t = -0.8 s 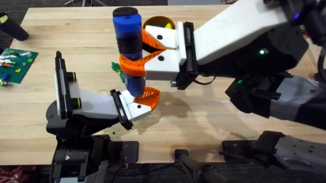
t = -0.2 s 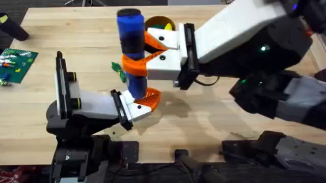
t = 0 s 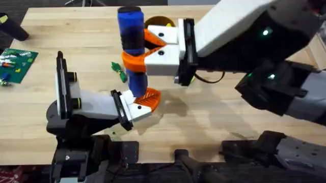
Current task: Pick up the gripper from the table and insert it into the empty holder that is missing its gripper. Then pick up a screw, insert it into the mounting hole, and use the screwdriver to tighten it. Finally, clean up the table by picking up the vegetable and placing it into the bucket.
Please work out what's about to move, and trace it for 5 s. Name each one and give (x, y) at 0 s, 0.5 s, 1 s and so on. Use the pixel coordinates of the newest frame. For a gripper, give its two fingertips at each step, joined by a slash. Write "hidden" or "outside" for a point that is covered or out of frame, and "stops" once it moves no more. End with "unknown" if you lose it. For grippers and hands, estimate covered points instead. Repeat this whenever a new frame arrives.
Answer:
blue electric screwdriver: (134, 51) (128, 32) (120, 37) (112, 43) (111, 46) (111, 47) stops
robot's right gripper: (124, 46)/(124, 45) (115, 27)/(115, 25) (101, 39)/(101, 37) (101, 44)/(101, 43) (101, 48)/(101, 46) stops

